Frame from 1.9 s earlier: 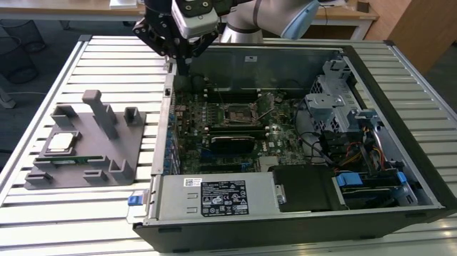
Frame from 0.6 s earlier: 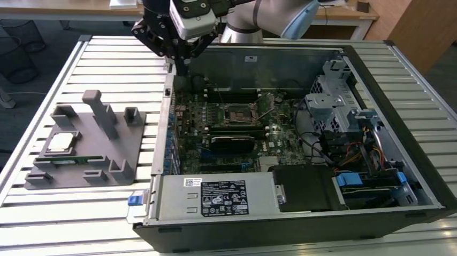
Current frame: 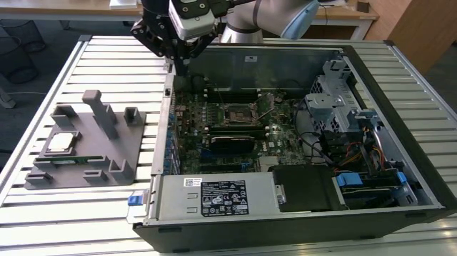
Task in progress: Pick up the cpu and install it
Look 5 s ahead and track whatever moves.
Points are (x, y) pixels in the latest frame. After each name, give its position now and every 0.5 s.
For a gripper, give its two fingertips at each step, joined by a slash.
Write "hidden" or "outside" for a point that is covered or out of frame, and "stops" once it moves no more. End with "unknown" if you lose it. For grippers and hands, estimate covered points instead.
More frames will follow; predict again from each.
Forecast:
gripper: (183, 81)/(183, 81) (183, 81)/(182, 81) (182, 81)/(182, 81) (181, 81)/(181, 81) (180, 82)/(180, 82) (178, 82)/(178, 82) (175, 82)/(174, 82) (172, 82)/(172, 82) (170, 83)/(170, 83) stops

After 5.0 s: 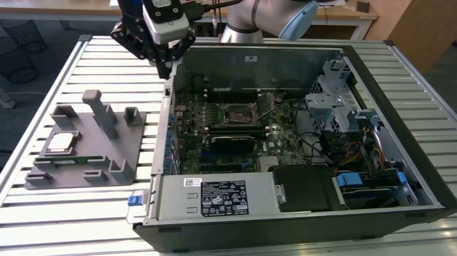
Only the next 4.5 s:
gripper: (167, 83)/(167, 83) (166, 83)/(165, 83) (164, 84)/(164, 84) (163, 84)/(162, 84) (161, 84)/(161, 84) (160, 84)/(160, 84) (159, 85)/(159, 85) (158, 85)/(157, 85) stops

